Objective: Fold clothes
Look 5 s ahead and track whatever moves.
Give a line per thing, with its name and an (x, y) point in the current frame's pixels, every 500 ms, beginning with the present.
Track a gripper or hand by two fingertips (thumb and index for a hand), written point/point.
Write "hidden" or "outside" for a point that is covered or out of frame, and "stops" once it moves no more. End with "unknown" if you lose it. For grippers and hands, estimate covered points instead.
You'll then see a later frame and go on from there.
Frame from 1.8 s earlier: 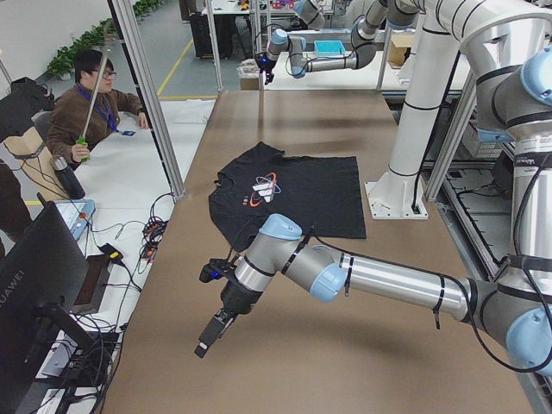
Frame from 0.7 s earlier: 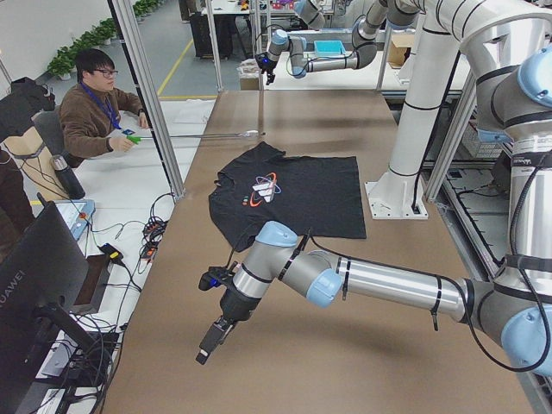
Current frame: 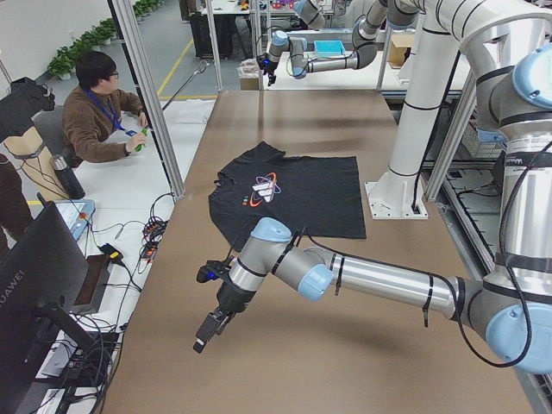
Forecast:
green-handled reacher stick: (169, 103) (174, 112) (179, 119) stops
left gripper: (197, 351)/(196, 347) (197, 340)/(197, 335) (198, 327)/(199, 322) (211, 297)/(212, 292) (225, 267)/(225, 262) (231, 248)/(231, 244) (227, 241)/(228, 237) (225, 237)/(226, 233) (222, 235)/(223, 231) stops
right gripper: (268, 85)/(272, 85) (267, 86)/(270, 86) (265, 87)/(269, 87) (260, 95)/(264, 96) (255, 103)/(259, 104) (254, 114)/(257, 115) (255, 127)/(259, 128) (257, 136)/(261, 136) (260, 141)/(263, 141) stops
hand on the left: (141, 134)/(146, 138) (147, 135)/(152, 139) (153, 137)/(157, 141) (153, 137)/(157, 141) (153, 137)/(157, 141) (153, 138)/(157, 141) (153, 138)/(158, 142) (151, 135)/(156, 139) (148, 128)/(152, 132) (145, 123)/(150, 127) (142, 119)/(147, 123)
hand on the right: (141, 123)/(146, 129) (157, 121)/(164, 121) (171, 118)/(181, 115) (171, 118)/(181, 115) (171, 118)/(182, 115) (171, 118)/(182, 115) (171, 118)/(182, 115) (169, 118)/(178, 115) (164, 117)/(171, 115) (156, 116)/(162, 117) (146, 116)/(151, 119)

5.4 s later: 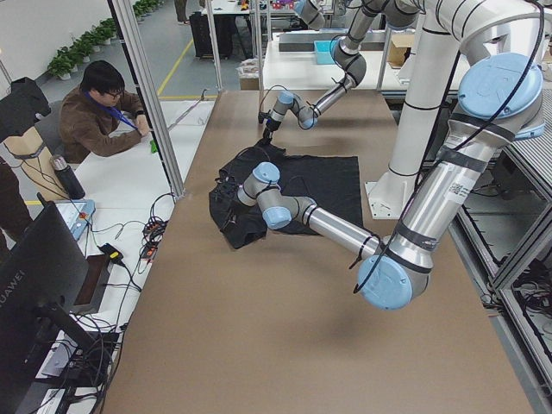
left gripper: (221, 231)/(222, 228) (221, 233)/(222, 230) (221, 235)/(222, 232) (219, 236)/(220, 233) (221, 234)/(222, 231) (224, 232)/(225, 229) (229, 232)/(229, 229) (238, 239)/(239, 235) (243, 245)/(242, 242) stops
right gripper: (263, 141)/(265, 142) (260, 142)/(262, 143) (257, 143)/(258, 144) (248, 150)/(250, 151) (247, 152)/(249, 153) stops
hand on the left: (141, 116)/(146, 120) (141, 116)/(146, 120) (142, 116)/(147, 120) (142, 116)/(147, 120) (143, 119)/(147, 122) (144, 121)/(148, 124) (145, 124)/(149, 126) (145, 125)/(150, 127) (139, 120)/(144, 120) (128, 111)/(133, 107) (122, 108)/(127, 104)
hand on the right: (139, 116)/(142, 122) (139, 117)/(142, 122) (139, 118)/(142, 122) (138, 119)/(142, 122) (138, 118)/(141, 121) (137, 116)/(141, 119) (138, 116)/(142, 119) (140, 119)/(144, 121) (139, 117)/(142, 117) (136, 113)/(138, 109) (131, 111)/(132, 107)

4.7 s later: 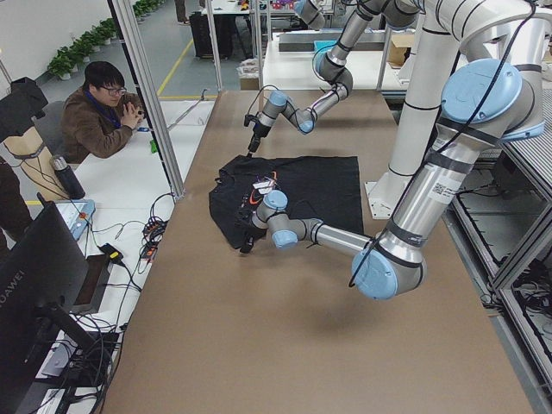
left gripper: (244, 253)/(242, 250) (245, 245)/(243, 243) (246, 238)/(245, 236) (249, 219)/(248, 218) (255, 193)/(254, 191) (256, 188)/(255, 186) (254, 188)/(254, 185) (251, 184)/(251, 182) (240, 191)/(240, 188) (232, 197)/(232, 193) (228, 199)/(228, 196)
hand on the left: (125, 108)/(130, 103) (121, 109)/(126, 104) (116, 109)/(122, 105) (119, 112)/(126, 109) (127, 116)/(135, 115) (130, 117)/(139, 117) stops
hand on the right: (135, 111)/(137, 106) (130, 111)/(129, 107) (125, 111)/(121, 108) (127, 113)/(123, 112) (134, 117)/(130, 119) (136, 118)/(133, 121) stops

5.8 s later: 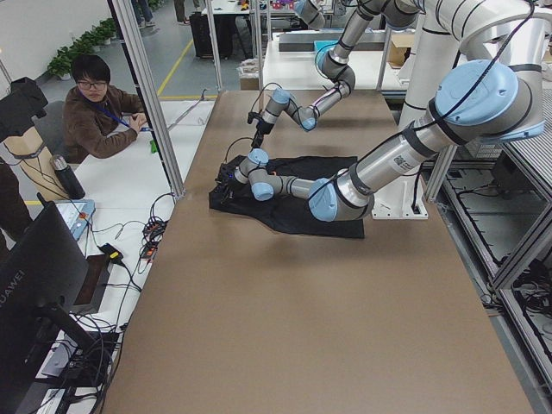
black printed T-shirt: (289, 193) (287, 195) (284, 196) (282, 197) stops
left gripper: (222, 204)/(222, 201) (217, 205)/(217, 202) (212, 206)/(212, 204) (208, 209)/(208, 206) (205, 213)/(205, 210) (202, 212)/(202, 209) (219, 209)/(220, 205) (240, 207)/(240, 203) (287, 222)/(287, 218) (302, 225)/(302, 221) (307, 226)/(307, 222)
right gripper: (250, 154)/(254, 154) (250, 154)/(254, 154) (250, 154)/(254, 154) (250, 154)/(254, 154) (250, 154)/(254, 154) (252, 152)/(256, 153) (261, 147)/(264, 147) (272, 141)/(275, 142) (300, 132)/(304, 133) (315, 136)/(319, 136) (328, 145)/(333, 145)

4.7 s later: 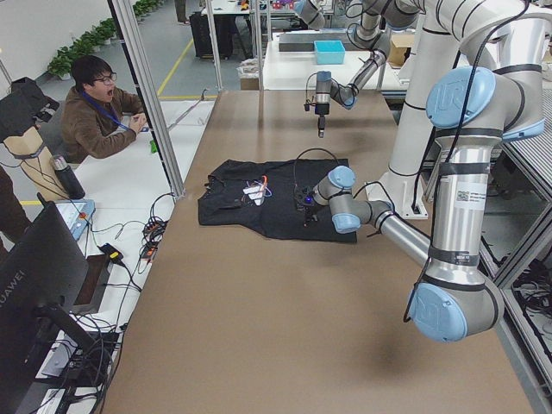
left gripper: (306, 226)/(306, 222) (308, 227)/(308, 222) (309, 228)/(309, 223) (308, 229)/(308, 224) (308, 230)/(308, 226) (316, 234)/(316, 229) (329, 238)/(329, 234) (345, 242)/(344, 238) (354, 245)/(353, 241) stops
right gripper: (319, 137)/(323, 137) (332, 149)/(338, 149) (339, 155)/(344, 155) (340, 157)/(345, 157) (340, 158)/(346, 158) (341, 157)/(345, 157) stops

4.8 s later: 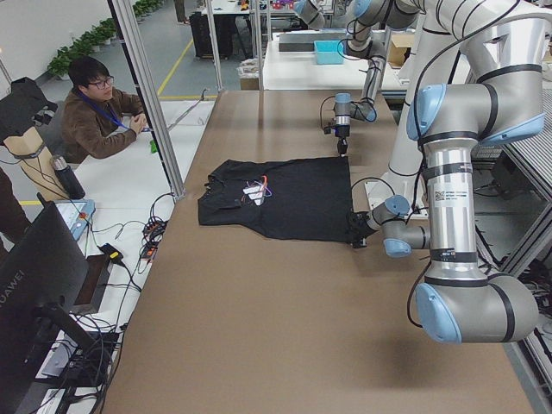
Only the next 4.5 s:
black printed T-shirt: (279, 198) (279, 197) (281, 195) (292, 192) (302, 189) (312, 185) (302, 188) (292, 190) (288, 192) (284, 194)
left gripper: (354, 247)/(353, 244) (355, 238)/(355, 235) (357, 228)/(356, 225) (359, 212)/(358, 209) (361, 195)/(360, 193) (362, 179)/(361, 176) (337, 183)/(336, 181) (312, 188)/(311, 186) (290, 202)/(289, 200) (268, 218)/(267, 215)
right gripper: (342, 156)/(344, 156) (339, 153)/(341, 153) (336, 149)/(339, 149) (336, 136)/(338, 136) (335, 123)/(338, 122) (335, 110)/(337, 109) (316, 113)/(318, 113) (296, 117)/(298, 117) (281, 125)/(283, 125) (266, 135)/(268, 135)
hand on the left: (133, 117)/(141, 116) (133, 117)/(141, 116) (133, 117)/(142, 116) (135, 118)/(144, 117) (137, 119)/(146, 119) (139, 120)/(147, 121) (134, 117)/(142, 114) (129, 113)/(135, 108) (127, 113)/(133, 107) (125, 113)/(130, 108)
hand on the right: (137, 116)/(136, 122) (137, 116)/(136, 122) (137, 116)/(137, 121) (138, 114)/(139, 118) (139, 111)/(142, 115) (140, 109)/(145, 112) (138, 110)/(142, 110) (137, 112)/(139, 107) stops

